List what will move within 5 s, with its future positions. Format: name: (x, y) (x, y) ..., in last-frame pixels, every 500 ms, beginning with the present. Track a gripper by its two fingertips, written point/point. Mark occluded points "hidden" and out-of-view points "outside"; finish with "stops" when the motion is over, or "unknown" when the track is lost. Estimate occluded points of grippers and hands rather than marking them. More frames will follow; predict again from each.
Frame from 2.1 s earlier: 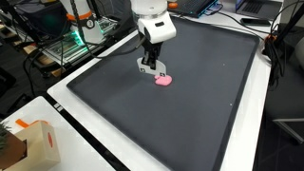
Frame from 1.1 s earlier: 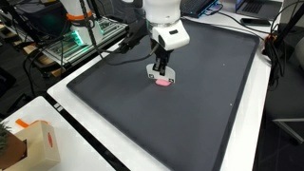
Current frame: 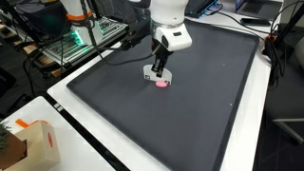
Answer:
white dough scraper: (158, 75) (154, 74) (155, 75) (161, 76) (168, 76) (182, 73) (191, 70) (189, 60) (186, 53) (186, 53) (190, 50)
gripper: (159, 77)/(159, 76) (154, 77)/(154, 76) (156, 75)/(157, 75) (163, 78)/(163, 77) (170, 78)/(170, 77) (184, 75)/(184, 74) (193, 71)/(193, 71) (191, 61)/(191, 61) (188, 55)/(188, 54) (189, 55)/(189, 55) (193, 51)/(193, 51)

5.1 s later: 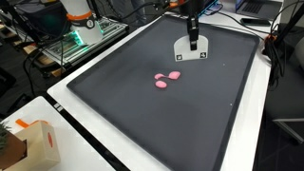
white dough scraper: (191, 48) (191, 41) (191, 41) (188, 42) (189, 44) (194, 44) (198, 45) (198, 51) (196, 58) (194, 66) (182, 70)
gripper: (194, 50)/(194, 50) (194, 43)/(194, 42) (193, 43)/(193, 42) (190, 45)/(190, 44) (191, 46)/(191, 46) (197, 46)/(196, 46) (201, 47)/(200, 47) (199, 53)/(199, 53) (197, 62)/(197, 61) (195, 70)/(196, 69) (182, 73)/(183, 73)

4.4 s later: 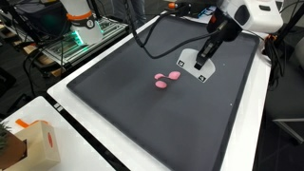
white dough scraper: (196, 65) (185, 69) (173, 72) (164, 74) (160, 74) (157, 75) (159, 72) (165, 65) (170, 56) (176, 49) (180, 42)
gripper: (196, 69)/(197, 68) (184, 73)/(185, 72) (173, 75)/(173, 75) (160, 78)/(161, 77) (153, 79)/(153, 78) (154, 78)/(154, 77) (160, 75)/(161, 74) (166, 67)/(167, 67) (172, 57)/(172, 56) (177, 51)/(177, 50) (182, 44)/(182, 43)

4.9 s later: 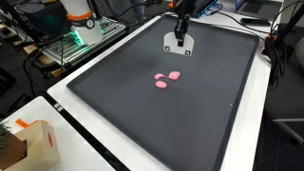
white dough scraper: (179, 45) (183, 35) (187, 26) (188, 22) (180, 41) (174, 56) (173, 61) (173, 64) (176, 67) (181, 67) (184, 68)
gripper: (180, 46)/(181, 46) (186, 35)/(186, 35) (192, 20)/(192, 20) (192, 21)/(193, 20) (182, 43)/(182, 42) (175, 58)/(175, 58) (175, 62)/(175, 62) (175, 66)/(175, 65) (178, 69)/(178, 68) (183, 68)/(183, 68) (187, 69)/(187, 68)

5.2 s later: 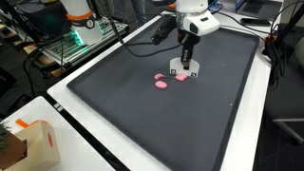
white dough scraper: (185, 68) (181, 69) (173, 68) (166, 67) (165, 66) (171, 67) (178, 66) (185, 64) (190, 61) (188, 52) (183, 43)
gripper: (186, 69)/(186, 69) (183, 70)/(183, 69) (176, 71)/(176, 70) (167, 69)/(167, 69) (166, 68)/(166, 67) (173, 69)/(173, 68) (179, 67)/(179, 67) (189, 67)/(189, 66) (193, 63)/(193, 62) (190, 55)/(190, 54) (183, 43)/(184, 42)

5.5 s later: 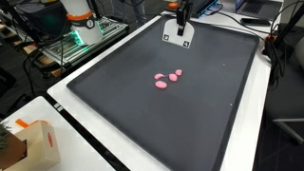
white dough scraper: (179, 34) (179, 36) (183, 41) (186, 45) (188, 48) (191, 49) (191, 51) (189, 55) (183, 62) (177, 69) hidden
gripper: (180, 36)/(181, 35) (180, 39)/(180, 39) (184, 43)/(184, 43) (188, 47)/(188, 47) (190, 50)/(190, 50) (192, 52)/(192, 51) (191, 54)/(192, 54) (190, 58)/(191, 58) (183, 66)/(184, 65) (176, 73)/(177, 72) (169, 83)/(170, 82)

